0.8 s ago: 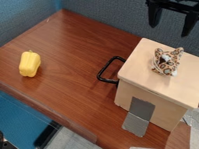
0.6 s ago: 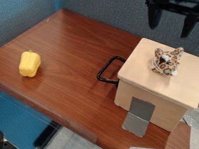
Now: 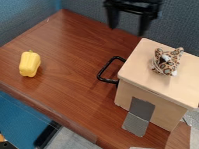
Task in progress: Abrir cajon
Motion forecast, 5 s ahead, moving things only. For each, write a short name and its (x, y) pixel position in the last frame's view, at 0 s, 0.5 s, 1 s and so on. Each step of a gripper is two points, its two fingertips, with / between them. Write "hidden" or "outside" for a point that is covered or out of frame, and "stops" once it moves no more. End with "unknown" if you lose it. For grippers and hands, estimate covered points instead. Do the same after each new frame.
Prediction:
wooden drawer with red front and black handle: (142, 81) (142, 81) (142, 81) (142, 81) (129, 76) (123, 73) (122, 73) (122, 73) (122, 73) (120, 72) (114, 70)
black robot gripper: (112, 29)/(141, 35) (98, 46)/(122, 51) (90, 61)/(111, 66) (93, 72)/(108, 75) (89, 63)/(93, 64) (65, 56)/(68, 57) (54, 48)/(62, 49) (64, 50)/(82, 52) (74, 56)/(94, 60) (78, 58)/(88, 60) (76, 58)/(81, 59)

